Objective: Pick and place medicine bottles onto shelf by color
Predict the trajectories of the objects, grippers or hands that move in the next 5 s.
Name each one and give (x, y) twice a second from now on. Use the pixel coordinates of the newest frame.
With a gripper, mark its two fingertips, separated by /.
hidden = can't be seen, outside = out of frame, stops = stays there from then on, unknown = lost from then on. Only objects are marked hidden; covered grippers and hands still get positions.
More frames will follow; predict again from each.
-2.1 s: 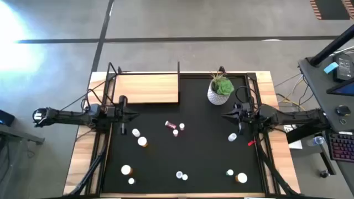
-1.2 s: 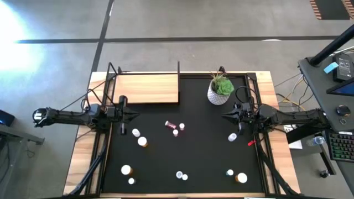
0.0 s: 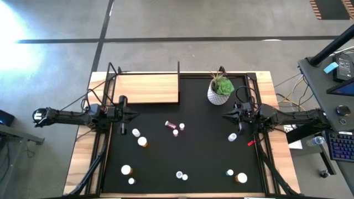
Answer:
left gripper: (140, 113)/(140, 114) (140, 113)/(140, 114) (140, 113)/(140, 114) (137, 111)/(137, 112) (123, 106)/(123, 107) (118, 97)/(119, 98) (127, 90)/(128, 91) (147, 93)/(148, 95) (152, 98)/(152, 100) (160, 105)/(160, 107) (162, 109)/(162, 113)
right gripper: (222, 115)/(222, 116) (226, 109)/(226, 111) (232, 106)/(232, 107) (235, 98)/(235, 99) (235, 98)/(235, 99) (236, 98)/(235, 99) (235, 93)/(235, 95) (220, 98)/(220, 100) (205, 101)/(204, 105) (198, 107)/(196, 113) (201, 114)/(200, 121)

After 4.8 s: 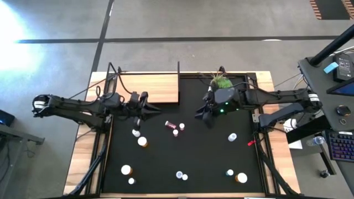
white medicine bottle: (232, 137) (232, 137) (232, 137) hidden hidden hidden hidden hidden hidden hidden (190, 123)
left gripper: (161, 110)/(161, 113) (162, 108)/(162, 113) (163, 106)/(162, 112) (164, 105)/(163, 112) (164, 105)/(163, 112) (163, 105)/(162, 112) (160, 103)/(159, 110) (158, 102)/(156, 109) (157, 102)/(156, 109) (158, 103)/(157, 110) (160, 104)/(159, 111)
right gripper: (196, 111)/(195, 117) (207, 119)/(208, 126) (218, 126)/(221, 135) (226, 132)/(230, 140) (229, 134)/(233, 141) (224, 133)/(227, 138) (211, 127)/(214, 132) (198, 121)/(200, 127) (190, 118)/(191, 124) (189, 119)/(191, 126) (189, 120)/(191, 128)

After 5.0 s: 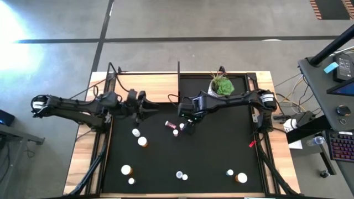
left gripper: (160, 104)/(159, 111) (171, 113)/(171, 118) (179, 127)/(178, 135) (173, 129)/(172, 136) (174, 129)/(173, 136) (175, 128)/(173, 136) (175, 128)/(174, 137) (175, 128)/(174, 137) (175, 128)/(174, 138) (176, 129)/(175, 137) (178, 132)/(176, 137)
right gripper: (189, 120)/(191, 128) (198, 115)/(200, 124) (211, 121)/(214, 130) (218, 123)/(222, 132) stops

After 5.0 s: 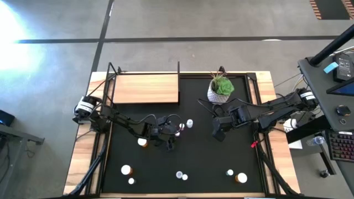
small pink bottle with white cap: (177, 134) (175, 131) (163, 111) hidden hidden hidden hidden hidden hidden (131, 80) (131, 80)
left gripper: (178, 132)/(176, 137) (176, 129)/(174, 134) (159, 105)/(158, 110) (140, 88)/(142, 92) (134, 86)/(137, 90) (133, 83)/(136, 87) (131, 81)/(134, 84) (130, 78)/(134, 82) (128, 75)/(136, 81) (133, 69)/(142, 76) (155, 84)/(158, 93)

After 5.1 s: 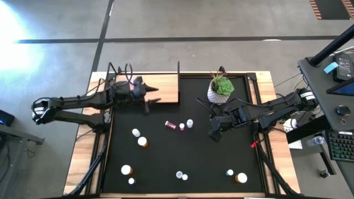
left gripper: (159, 89)/(161, 99) (158, 116)/(156, 127) (150, 138)/(143, 148) (148, 140)/(139, 148) (148, 139)/(139, 148) (148, 139)/(140, 147) (146, 139)/(141, 146) (148, 136)/(144, 143) (150, 121)/(147, 128) (149, 95)/(148, 102) (142, 80)/(144, 87)

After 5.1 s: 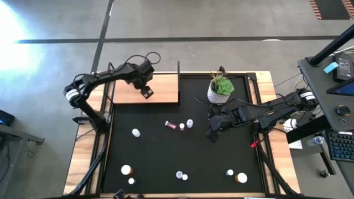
left gripper: (141, 77)/(144, 84) (139, 75)/(143, 81) (138, 75)/(143, 82) (138, 74)/(143, 82) (137, 71)/(144, 80) (143, 71)/(150, 81) (162, 88)/(164, 100) (175, 110)/(172, 122) (177, 120)/(172, 131) (174, 120)/(169, 130) (173, 121)/(168, 130)

